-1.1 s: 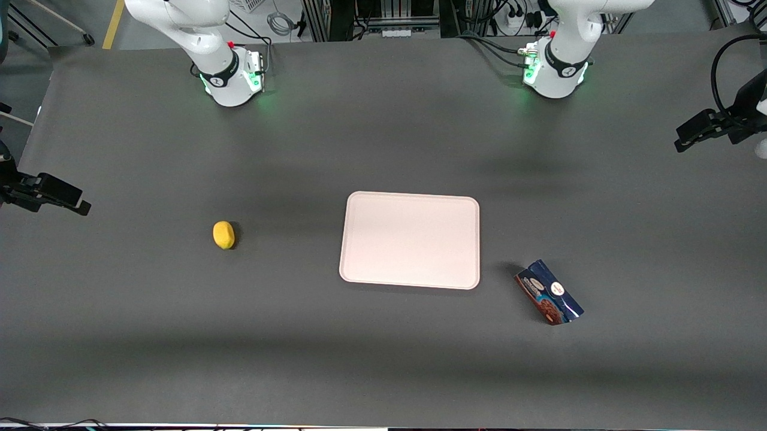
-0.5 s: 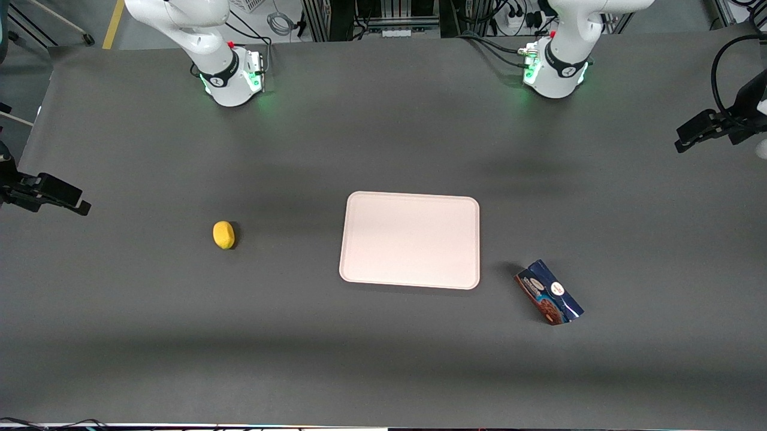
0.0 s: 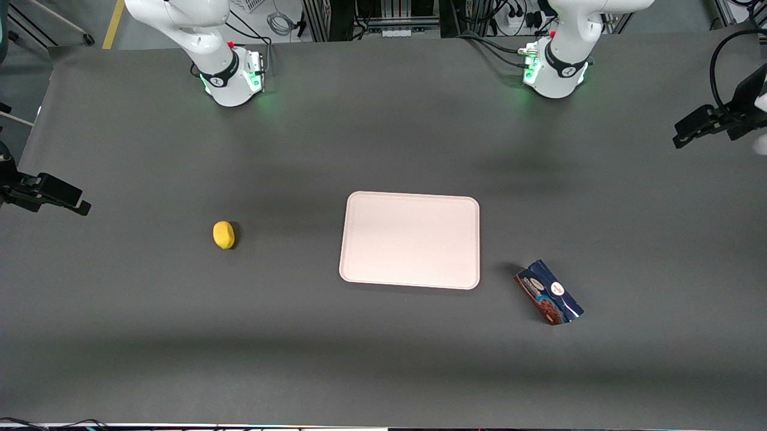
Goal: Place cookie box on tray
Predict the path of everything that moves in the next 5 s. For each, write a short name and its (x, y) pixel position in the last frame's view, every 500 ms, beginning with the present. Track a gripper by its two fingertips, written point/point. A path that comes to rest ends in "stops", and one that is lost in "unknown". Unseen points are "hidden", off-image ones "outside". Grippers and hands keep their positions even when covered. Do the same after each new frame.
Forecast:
blue cookie box: (550, 292) (550, 292) (550, 292) (550, 292) (550, 292) (551, 293) (540, 278) (516, 248) hidden hidden (463, 235)
right gripper: (677, 147)/(674, 139) (640, 158)/(635, 148) (578, 264)/(572, 254) (544, 303)/(553, 286) (540, 301)/(554, 287) (542, 298)/(556, 287) (532, 281)/(547, 272) (491, 241)/(508, 238) (457, 232)/(473, 232) (455, 233)/(473, 233) (456, 232)/(480, 232)

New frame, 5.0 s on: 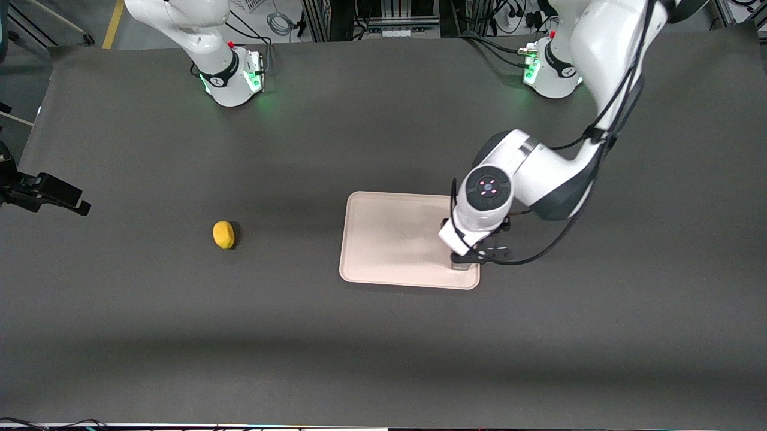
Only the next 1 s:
right gripper: (457, 232)/(481, 232) (547, 167)/(558, 169) (669, 126)/(667, 120)

